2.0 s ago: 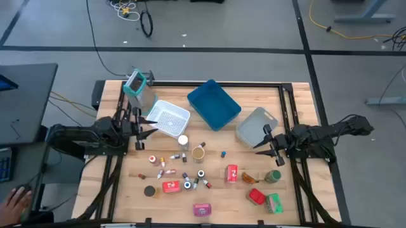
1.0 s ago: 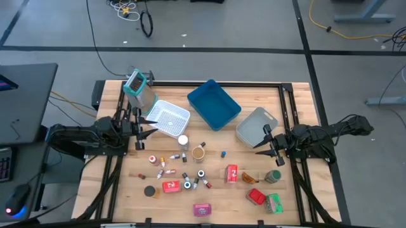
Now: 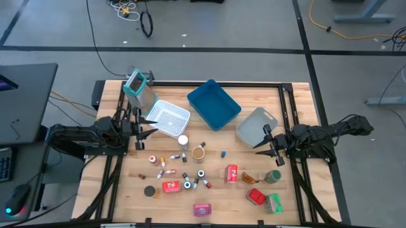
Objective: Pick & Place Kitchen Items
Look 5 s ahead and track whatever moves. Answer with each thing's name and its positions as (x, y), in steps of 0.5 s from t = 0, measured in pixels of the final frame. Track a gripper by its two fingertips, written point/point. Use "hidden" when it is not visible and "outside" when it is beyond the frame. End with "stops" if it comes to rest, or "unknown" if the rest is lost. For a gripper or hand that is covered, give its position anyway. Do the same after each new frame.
robot's left gripper: (158, 123)/(158, 129) (158, 123)/(158, 129) (158, 123)/(158, 129) (158, 123)/(158, 129) (158, 123)/(158, 129) (158, 123)/(158, 129) (158, 123)/(158, 129) (158, 123)/(158, 129) (158, 123)/(158, 129) (158, 127)/(158, 133) (156, 128)/(154, 137)
robot's right gripper: (255, 154)/(253, 148) (255, 154)/(253, 148) (255, 154)/(253, 148) (255, 154)/(253, 148) (255, 154)/(253, 148) (255, 154)/(253, 148) (255, 154)/(253, 148) (255, 154)/(253, 148) (255, 154)/(253, 148) (255, 154)/(253, 148) (264, 146)/(261, 140)

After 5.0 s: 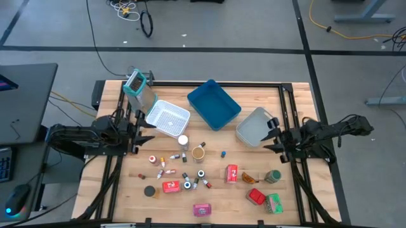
red tea box: (232, 174) (232, 174) (232, 174) (232, 174) (232, 174) (232, 174) (231, 174) (230, 175) (230, 165) (246, 129) (258, 115)
robot's left gripper: (156, 128)/(154, 137) (150, 122)/(149, 132) (145, 116)/(147, 127) (153, 114)/(154, 125) (172, 117)/(172, 128) (172, 113)/(173, 124) (173, 116)/(173, 126) stops
robot's right gripper: (264, 146)/(261, 140) (272, 141)/(270, 135) (272, 134)/(273, 127) (258, 148)/(257, 135) (242, 176)/(234, 169) (237, 181)/(229, 174) (238, 182)/(230, 176) (231, 179)/(229, 177) (229, 170)/(228, 169) (245, 127)/(245, 126) (260, 112)/(260, 112)

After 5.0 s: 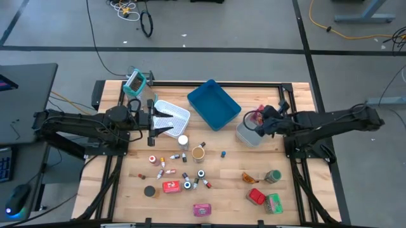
green tea box: (273, 203) (273, 203) (273, 203) (273, 203) (273, 203) (273, 203) (273, 203) (273, 203) (272, 199) (269, 189) (265, 181)
robot's right gripper: (260, 112)/(260, 112) (258, 117)/(259, 115) (250, 112)/(255, 105) (235, 124)/(237, 114) (242, 156)/(241, 149) (268, 203)/(277, 203) (280, 217)/(289, 214) (278, 205)/(286, 202) (279, 199)/(279, 199) (275, 190)/(275, 190) (270, 179)/(270, 179)

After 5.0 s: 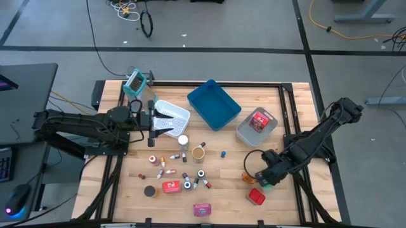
green tea box: (265, 181) (266, 181) (266, 184) (269, 184) (268, 184) (264, 179) (256, 150) (251, 126) (253, 123) (255, 120) (255, 120)
robot's right gripper: (270, 179)/(270, 179) (270, 181)/(273, 179) (271, 185)/(279, 181) (267, 184)/(275, 180) (270, 182)/(273, 180) (267, 178)/(267, 178) (260, 146)/(260, 145) (260, 131)/(260, 130) (259, 126)/(259, 126) (256, 125)/(259, 122) (259, 117)/(262, 112)

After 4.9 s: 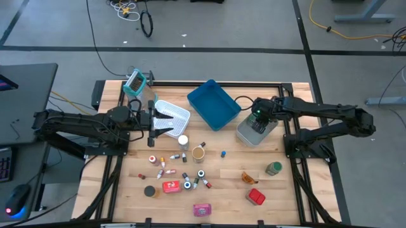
robot's right gripper: (258, 118)/(262, 113) (252, 107)/(256, 102) (238, 98)/(242, 93) (236, 98)/(239, 91) (229, 112)/(230, 106) (221, 131)/(220, 124) (214, 165)/(211, 158) (209, 187)/(205, 180) (208, 188)/(204, 180) (208, 188)/(204, 181) (206, 184)/(202, 176)

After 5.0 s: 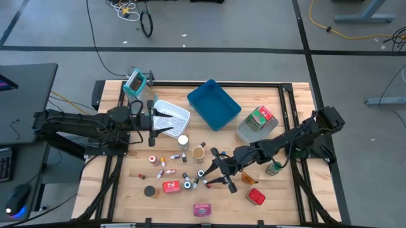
magenta tea box: (202, 210) (202, 210) (202, 210) (202, 210) (202, 210) (202, 211) (209, 198) (222, 176) (236, 153) (249, 130) (249, 127)
robot's right gripper: (206, 184)/(202, 176) (204, 182)/(201, 174) (203, 182)/(200, 174) (199, 206)/(194, 195) (201, 207)/(200, 196) (202, 208)/(201, 204) (207, 197)/(207, 197) (232, 148)/(232, 148) (253, 125)/(253, 125) (252, 127)/(252, 127) (251, 121)/(252, 120)

